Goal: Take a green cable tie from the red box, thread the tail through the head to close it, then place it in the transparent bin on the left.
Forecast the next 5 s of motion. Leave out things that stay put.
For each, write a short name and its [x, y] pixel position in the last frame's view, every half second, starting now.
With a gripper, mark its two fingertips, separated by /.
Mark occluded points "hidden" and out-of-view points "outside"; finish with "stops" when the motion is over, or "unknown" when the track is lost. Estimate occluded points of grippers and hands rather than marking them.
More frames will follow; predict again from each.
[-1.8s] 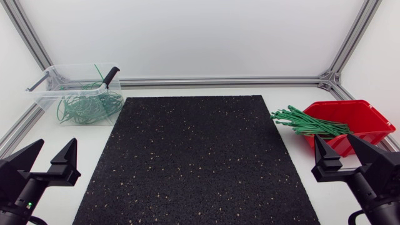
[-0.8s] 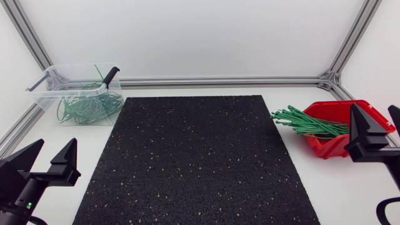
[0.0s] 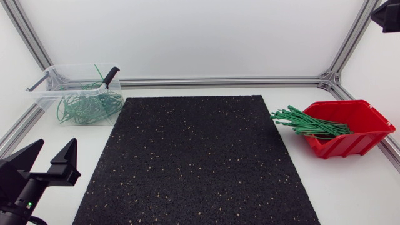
green cable tie: [327, 136] [327, 136] [327, 136] [327, 136] [327, 136] [327, 136] [327, 136] [327, 136] [333, 126] [339, 106] [317, 81]
robot's right gripper: [368, 14]/outside [340, 61]/[366, 45] [337, 108]/[337, 83] [326, 141]/[318, 119] [314, 147]/[309, 132] [309, 157]/[304, 143] [311, 150]/[308, 141] [313, 146]/[312, 143] [314, 141]/[314, 141] [323, 87]/[323, 87] [312, 40]/[312, 40]

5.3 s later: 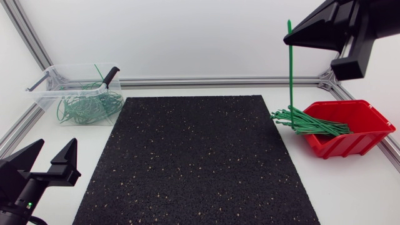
green cable tie: [291, 76] [242, 107] [205, 119] [167, 131] [168, 151] [177, 167] [179, 171] stops
robot's right gripper: [280, 43]/[280, 43] [231, 65]/[231, 65] [195, 71]/[195, 71] [178, 97]/[178, 97] [210, 136]/[217, 139] [192, 136]/[217, 131] [166, 157]/[183, 133] [156, 190]/[160, 158] [155, 193]/[156, 171] [155, 187]/[154, 176] [155, 186]/[155, 183]

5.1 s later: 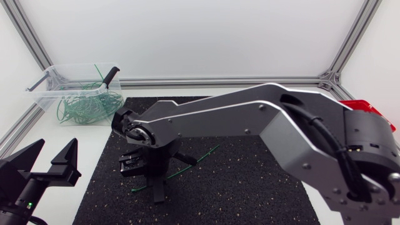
green cable tie: [177, 173] [194, 164] [220, 143] [224, 132] [215, 131] [205, 130] [196, 129] [190, 123] [188, 125] [188, 128] [188, 130]
robot's left gripper: [45, 140]/[80, 140] [41, 139]/[77, 138] [39, 131]/[75, 131] [52, 95]/[83, 100] [96, 84]/[115, 90] [126, 76]/[134, 83] [154, 79]/[156, 83] [167, 83]/[169, 83] stops
robot's right gripper: [155, 185]/[155, 183] [166, 168]/[166, 167] [191, 139]/[191, 139] [198, 118]/[198, 118] [191, 112]/[191, 112] [183, 107]/[183, 107] [176, 104]/[176, 104] [170, 97]/[170, 97] [169, 97]/[169, 97] [169, 101]/[169, 101] [171, 102]/[171, 102]

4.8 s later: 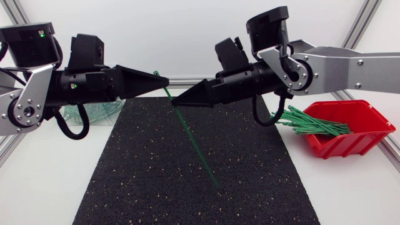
green cable tie: [188, 130] [189, 129] [189, 132] [187, 135] [181, 148] [179, 164] [178, 159] [177, 159] [175, 159] [173, 154] [173, 146]
robot's left gripper: [169, 84]/[170, 83] [169, 82]/[169, 82] [169, 84]/[169, 83] [169, 85]/[169, 85] [168, 107]/[168, 107] [172, 118]/[172, 118] [172, 114]/[172, 114] [171, 114]/[171, 114] [170, 114]/[170, 114] [172, 107]/[172, 108] [174, 98]/[174, 99]
robot's right gripper: [170, 103]/[170, 103] [172, 101]/[172, 101] [173, 102]/[173, 102] [174, 109]/[181, 103] [174, 123]/[182, 107] [173, 141]/[176, 123] [165, 133]/[166, 126] [164, 129]/[164, 129] [160, 130]/[160, 130] [159, 126]/[159, 126] [165, 116]/[165, 116]

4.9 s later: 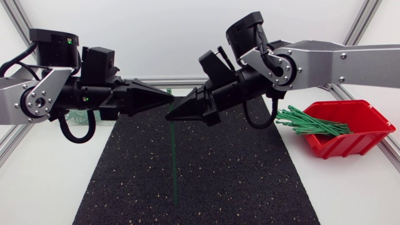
green cable tie: [173, 148] [172, 139] [171, 135] [171, 133] [171, 133] [169, 137] [163, 142] [164, 150] [164, 157] [163, 157] [161, 158]
robot's left gripper: [174, 100]/[174, 101] [173, 95]/[174, 97] [173, 93]/[173, 95] [173, 93]/[173, 94] [173, 93]/[173, 93] [173, 99]/[173, 99] [165, 98]/[165, 98] [172, 102]/[172, 102] [180, 113]/[180, 113] [183, 111]/[183, 111] [182, 115]/[182, 115]
robot's right gripper: [164, 118]/[164, 118] [164, 113]/[164, 113] [163, 111]/[163, 111] [163, 108]/[163, 108] [163, 108]/[163, 108] [171, 112]/[176, 106] [186, 131]/[198, 109] [208, 155]/[212, 121] [198, 142]/[196, 106] [180, 147]/[171, 119] [170, 148]/[163, 136]

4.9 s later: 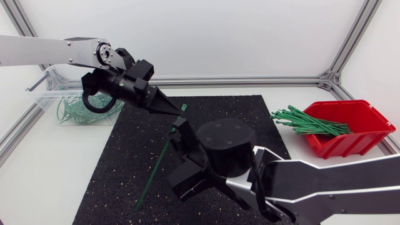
green cable tie: [161, 158] [161, 159] [161, 159] [161, 161] [161, 164] [160, 165] [160, 165] [161, 166] [162, 167] [162, 165] [163, 163]
robot's right gripper: [173, 147]/[166, 134] [159, 169]/[152, 161] [153, 187]/[147, 181] [146, 195]/[139, 191] [142, 196]/[137, 193] [139, 197]/[135, 194] [135, 202]/[133, 200] [137, 204]/[135, 203] [142, 208]/[137, 206] [146, 204]/[139, 201] [153, 184]/[147, 180]

